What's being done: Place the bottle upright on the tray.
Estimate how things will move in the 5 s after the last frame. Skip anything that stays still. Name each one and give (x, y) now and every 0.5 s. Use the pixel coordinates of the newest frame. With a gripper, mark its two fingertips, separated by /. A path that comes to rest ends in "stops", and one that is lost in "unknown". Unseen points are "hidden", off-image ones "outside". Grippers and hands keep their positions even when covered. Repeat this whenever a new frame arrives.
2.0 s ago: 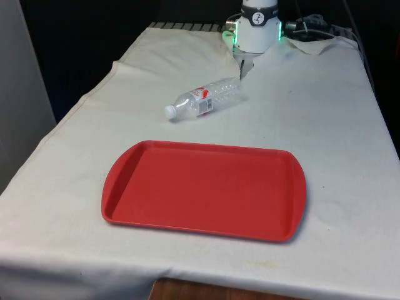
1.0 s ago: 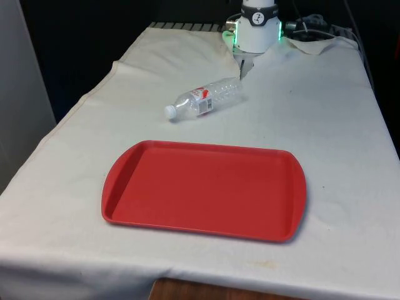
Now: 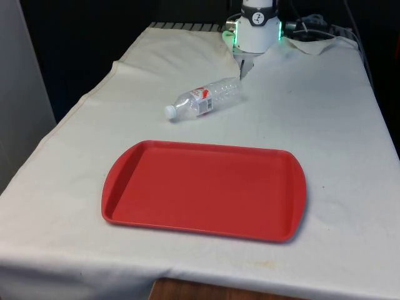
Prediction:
black robot gripper: (229, 7)/(274, 10) (224, 21)/(269, 23) (221, 31)/(264, 33) (212, 36)/(253, 40) (203, 42)/(242, 47) (194, 48)/(231, 53) (185, 53)/(220, 59) (177, 58)/(211, 66) (173, 63)/(206, 73) (170, 70)/(201, 80) (168, 76)/(198, 85)

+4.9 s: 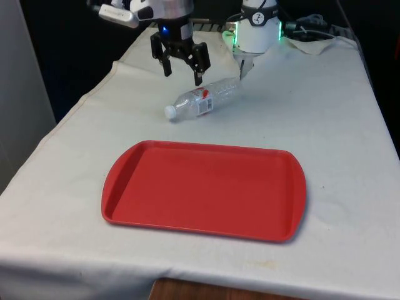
black robot gripper: (168, 76)/(198, 85) (168, 76)/(198, 86) (169, 78)/(199, 88) (170, 79)/(199, 89) (172, 82)/(200, 93) (175, 86)/(202, 97) (178, 88)/(202, 101) (180, 92)/(202, 105) (179, 97)/(201, 110) (182, 99)/(202, 112) (185, 100)/(204, 113)

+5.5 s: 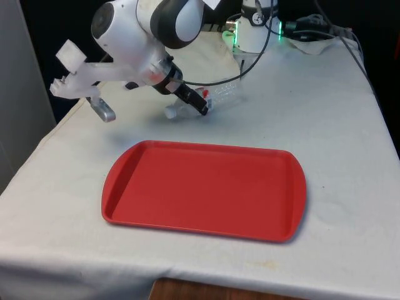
black robot gripper: (188, 101)/(205, 114) (189, 101)/(206, 114) (190, 101)/(206, 113) (190, 101)/(207, 113) (190, 101)/(206, 114) (190, 101)/(206, 114) (190, 101)/(206, 113) (191, 101)/(207, 112) (192, 100)/(207, 112) (194, 99)/(207, 109) (197, 97)/(206, 106)

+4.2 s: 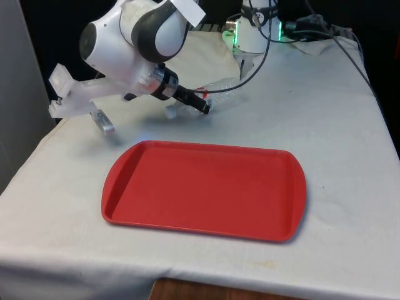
clear plastic bottle: (206, 99) (206, 96) (205, 93) (204, 87) (204, 74) (204, 62) (202, 61) (201, 63) (200, 64) (195, 66) (190, 64)
black robot gripper: (193, 100)/(208, 111) (195, 98)/(206, 108) (197, 95)/(206, 105) (197, 89)/(205, 99) (197, 76)/(205, 86) (196, 63)/(204, 73) (194, 61)/(201, 71) (192, 63)/(200, 72) (191, 64)/(198, 74) (186, 66)/(192, 76) (182, 63)/(187, 73)

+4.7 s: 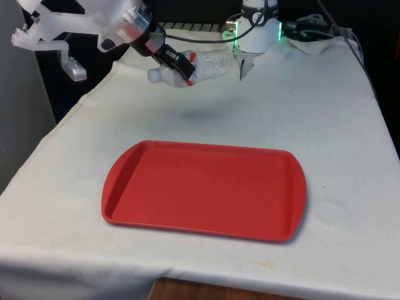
clear plastic bottle: (193, 67) (189, 61) (185, 55) (182, 49) (179, 50) (177, 51) (175, 53) (173, 54) (172, 53) (169, 52) (166, 51)
black robot gripper: (184, 67)/(190, 77) (181, 60)/(185, 71) (177, 53)/(181, 64) (174, 48)/(176, 58) (172, 48)/(174, 58) (170, 49)/(172, 59) (169, 50)/(170, 59) (167, 51)/(167, 60) (166, 50)/(165, 59) (164, 48)/(163, 58) (161, 47)/(160, 56)

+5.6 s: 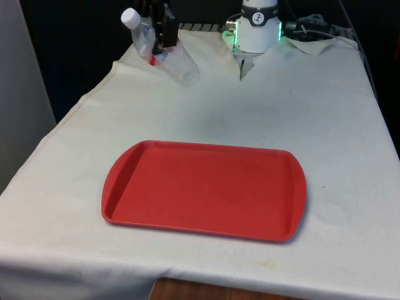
clear plastic bottle: (161, 49) (153, 49) (146, 49) (148, 49) (150, 48) (154, 51) (158, 56) (155, 62) (150, 65) (154, 66) (160, 67)
black robot gripper: (157, 44)/(154, 53) (148, 44)/(145, 52) (142, 43)/(138, 51) (143, 41)/(139, 50) (145, 40)/(140, 48) (149, 41)/(143, 49) (152, 45)/(146, 53) (150, 50)/(144, 58) (147, 52)/(141, 61) (152, 53)/(146, 61) (158, 54)/(152, 62)

